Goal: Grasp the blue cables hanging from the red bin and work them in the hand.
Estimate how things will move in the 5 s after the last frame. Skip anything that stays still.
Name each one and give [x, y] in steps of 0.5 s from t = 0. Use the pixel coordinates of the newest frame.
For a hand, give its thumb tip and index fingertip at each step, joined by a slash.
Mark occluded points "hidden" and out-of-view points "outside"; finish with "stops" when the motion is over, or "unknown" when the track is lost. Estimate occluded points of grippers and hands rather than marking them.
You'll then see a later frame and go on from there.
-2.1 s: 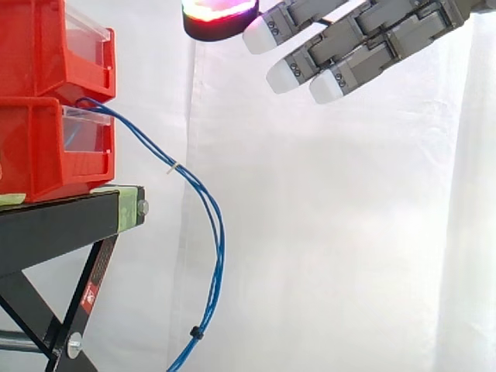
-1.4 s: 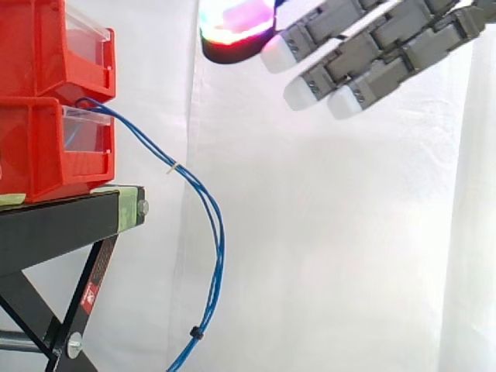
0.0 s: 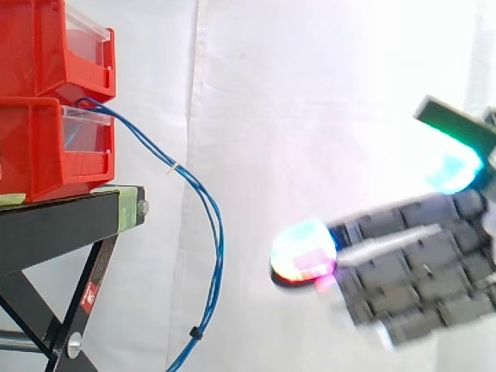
blue cable bundle: [190, 225] [190, 225] [190, 225] [190, 225] [181, 227] [196, 219] [246, 203] [270, 203] [270, 209] [269, 212] [264, 198]
five-fingered robot hand: [436, 153]/[291, 254] [357, 85]/[236, 174] [312, 88]/[205, 166] [265, 114]/[165, 182] [230, 114]/[135, 188] [214, 86]/[122, 175] [226, 49]/[135, 150] [234, 56]/[155, 154] [244, 81]/[183, 171] [252, 99]/[206, 181] [248, 91]/[212, 165]

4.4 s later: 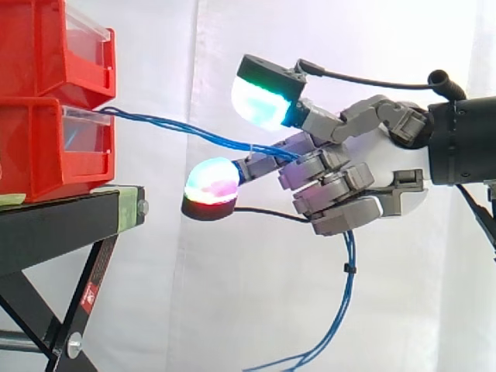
blue cable bundle: [270, 215] [265, 201] [260, 188] [256, 175] [255, 165] [254, 155] [254, 157] [251, 159] [248, 160] stops
five-fingered robot hand: [253, 101]/[205, 184] [249, 92]/[211, 168] [245, 84]/[217, 151] [241, 77]/[221, 135] [232, 76]/[217, 122] [224, 75]/[214, 108] [223, 73]/[215, 108] [225, 74]/[214, 112] [220, 59]/[211, 114] [222, 74]/[211, 117] [226, 89]/[212, 119]

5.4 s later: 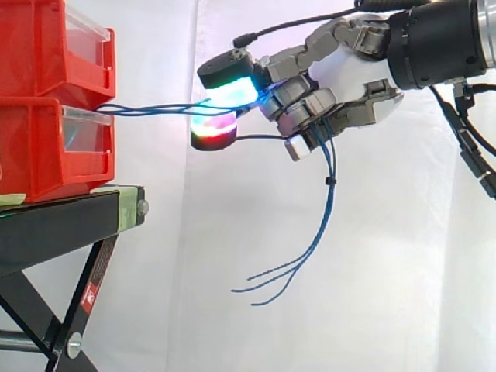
blue cable bundle: [248, 164] [243, 159] [258, 167] [246, 152] [240, 143] [242, 143] [245, 144] [251, 145] [248, 149] [242, 154] [235, 158]
five-fingered robot hand: [229, 94]/[212, 120] [239, 97]/[211, 122] [233, 100]/[212, 121] [246, 104]/[208, 100] [249, 92]/[209, 85] [237, 54]/[215, 79] [229, 26]/[222, 76] [232, 43]/[234, 84] [226, 53]/[229, 91] [217, 62]/[221, 99] [208, 71]/[212, 107]

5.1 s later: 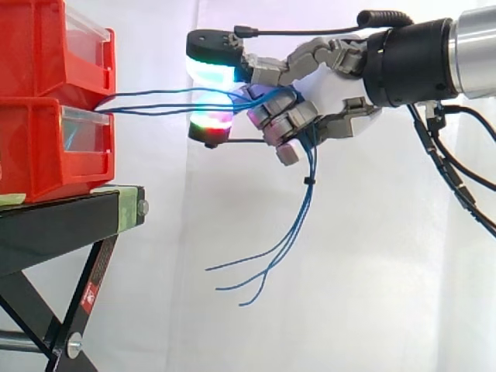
blue cable bundle: [234, 159] [226, 137] [223, 121] [228, 119] stops
five-fingered robot hand: [206, 73]/[210, 109] [193, 51]/[198, 82] [188, 37]/[193, 65] [194, 40]/[199, 69] [196, 44]/[201, 73] stops

